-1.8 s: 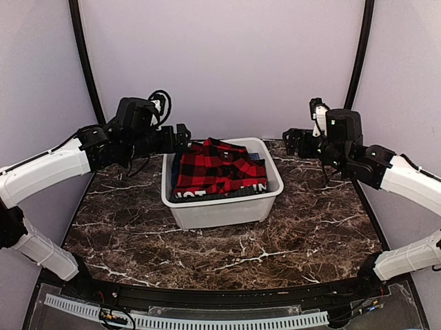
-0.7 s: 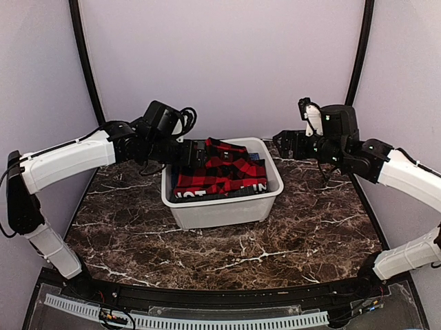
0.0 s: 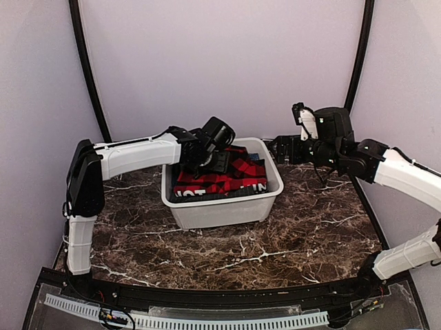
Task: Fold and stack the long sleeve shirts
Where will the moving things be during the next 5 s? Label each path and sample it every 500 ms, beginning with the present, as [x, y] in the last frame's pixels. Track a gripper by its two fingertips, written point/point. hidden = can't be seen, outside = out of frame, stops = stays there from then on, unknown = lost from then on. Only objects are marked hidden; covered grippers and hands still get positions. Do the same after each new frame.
red and black plaid shirt: [219, 171] [219, 171] [219, 172] [205, 129] [190, 86] [138, 124] [127, 185] [134, 207] stops
white plastic bin: [222, 184] [222, 184] [222, 184] [222, 183] [223, 182] [223, 181] [223, 181] [223, 181] [248, 173] [278, 163] [303, 155]
dark pinstriped shirt: [217, 179] [217, 179] [217, 179] [217, 177] [217, 176] [217, 176] [217, 176] [217, 176] [243, 167] [275, 156] [301, 147]
blue checked shirt: [216, 170] [216, 170] [216, 170] [217, 169] [218, 167] [218, 167] [218, 167] [218, 167] [241, 158] [270, 148] [294, 139]
robot's left gripper: [204, 160]/[222, 163] [211, 161]/[234, 165] [211, 171]/[235, 175] [224, 154]/[226, 155] [191, 74]/[194, 74] [114, 91]/[117, 90] [123, 176]/[131, 175] [120, 171]/[147, 163] [132, 172]/[159, 165] [140, 176]/[167, 170] [141, 176]/[168, 170]
robot's right gripper: [269, 146]/[295, 143] [271, 147]/[297, 145] [270, 148]/[296, 145] [272, 149]/[298, 146] [272, 149]/[298, 146] [249, 150]/[273, 146] [233, 153]/[258, 149] [226, 158]/[251, 154] [252, 153]/[275, 154] [286, 138]/[307, 141] [309, 128]/[328, 134]

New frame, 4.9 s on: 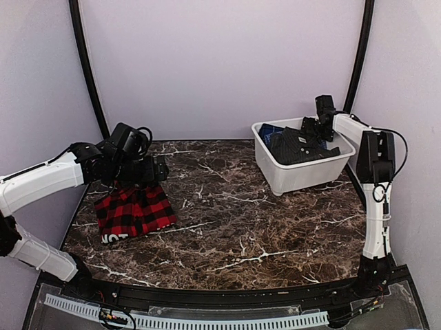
red and black plaid shirt: [134, 210] [134, 210] [134, 210] [134, 210] [134, 209] [138, 207] [174, 210] [189, 223] [186, 220] [186, 217] [192, 217]
white plastic bin: [302, 155] [307, 153] [312, 152] [316, 150] stops
dark pinstriped shirt: [300, 147] [305, 145] [309, 142] [313, 140] hidden hidden [313, 140] stops
blue checked shirt: [293, 139] [299, 137] [305, 136] [310, 135] hidden [310, 135] stops
robot's left gripper: [140, 176]/[168, 170] [141, 177]/[168, 171] [137, 176]/[164, 169] [105, 195]/[129, 181] [115, 186]/[129, 178] [131, 173]/[132, 173] [223, 200]/[223, 200] [211, 188]/[228, 188] [133, 201]/[156, 195] [144, 209]/[148, 208] [156, 226]/[158, 226]
robot's right gripper: [305, 130]/[324, 135] [320, 124]/[337, 132] [313, 102]/[333, 111] [276, 114]/[299, 118] [246, 143]/[270, 140] [245, 148]/[269, 144] [249, 160]/[273, 155] [256, 193]/[280, 187] [245, 230]/[264, 221] [258, 230]/[258, 230] [229, 157]/[229, 157]

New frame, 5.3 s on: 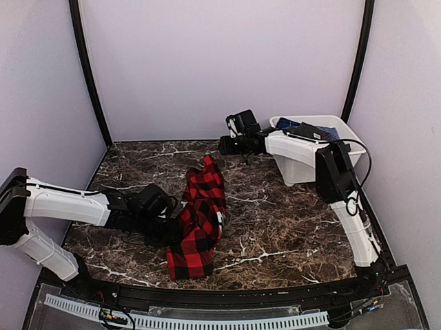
red and black plaid shirt: [198, 220] [201, 224] [201, 222] [202, 220] [199, 219] [198, 215] [205, 204] stops
robot's left gripper: [176, 242]/[183, 240] [163, 214]/[179, 209] [182, 185]/[200, 183] [196, 191]/[202, 190] [182, 191]/[183, 191] [166, 188]/[167, 188] [155, 182]/[166, 179] [165, 194]/[179, 190] [171, 210]/[182, 207] [180, 207]/[181, 207] [186, 259]/[186, 259]
robot's right gripper: [219, 148]/[231, 148] [215, 163]/[234, 157] [217, 187]/[235, 180] [225, 211]/[244, 205] [216, 213]/[234, 206] [229, 201]/[229, 201] [231, 183]/[245, 180] [239, 212]/[254, 207] [242, 216]/[254, 215] [246, 214]/[246, 214] [242, 238]/[242, 238]

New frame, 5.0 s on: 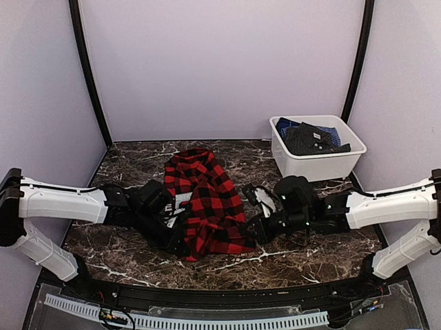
red and black plaid shirt: [205, 206] [207, 221] [208, 229] [208, 229] [208, 229] [208, 229] [208, 229] [206, 228] [202, 227] [199, 224] [195, 221]
robot's left gripper: [188, 253]/[188, 253] [173, 272]/[174, 272] [168, 249]/[182, 250] [162, 225]/[177, 224] [174, 222]/[181, 222] [178, 218]/[178, 218] [174, 212]/[175, 212] [158, 201]/[159, 201] [147, 190]/[148, 190] [130, 172]/[130, 171] [97, 140]/[97, 140]
robot's right gripper: [240, 231]/[240, 231] [256, 270]/[258, 268] [242, 242]/[255, 234] [226, 224]/[243, 216] [218, 221]/[236, 212] [215, 229]/[232, 220] [222, 224]/[223, 224] [216, 222]/[225, 217] [199, 244]/[215, 229] [211, 236]/[213, 234] [241, 175]/[242, 175]

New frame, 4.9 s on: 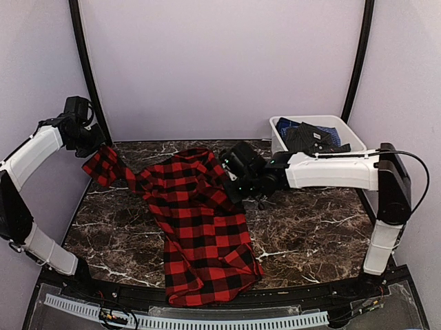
red and black plaid shirt: [196, 221] [182, 214] [179, 214] [179, 215] [179, 215] [179, 215] [184, 215] [193, 214] stops
robot's left gripper: [100, 146]/[101, 145] [87, 131]/[87, 131] [88, 148]/[95, 143] [85, 150]/[104, 137] [121, 167]/[141, 156] [144, 194]/[164, 183] [146, 205]/[165, 194] [149, 208]/[169, 198] [151, 209]/[171, 198] [149, 214]/[169, 204] [145, 223]/[165, 214]
robot's right gripper: [233, 187]/[233, 187] [288, 132]/[288, 132] [281, 121]/[281, 121] [257, 153]/[259, 152] [245, 171]/[263, 166] [218, 196]/[232, 193] [235, 204]/[247, 204] [251, 198]/[265, 198] [231, 235]/[245, 228] [236, 247]/[250, 240] [246, 241]/[250, 240]

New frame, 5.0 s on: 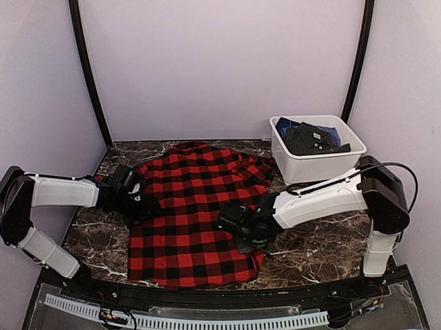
white plastic bin: [316, 150] [316, 150] [316, 150] [317, 148] [317, 146] [320, 140] stops
dark pinstriped shirt: [313, 140] [313, 140] [313, 140] [313, 139] [313, 138] [315, 132] stops
robot's left gripper: [144, 224]/[164, 214] [142, 224]/[162, 215] [136, 227]/[156, 217] [141, 210]/[162, 200] [148, 199]/[169, 190] [152, 194]/[173, 185] [153, 191]/[174, 183] [155, 188]/[176, 180] [156, 188]/[176, 180] [156, 188]/[177, 179] [161, 190]/[181, 180]
robot's right gripper: [247, 241]/[250, 240] [286, 252]/[286, 252] [278, 255]/[295, 253] [276, 185]/[289, 187] [271, 166]/[282, 168] [272, 153]/[284, 156] [266, 162]/[281, 162] [265, 176]/[277, 176] [268, 178]/[272, 178] [270, 167]/[270, 167] [250, 162]/[250, 162]

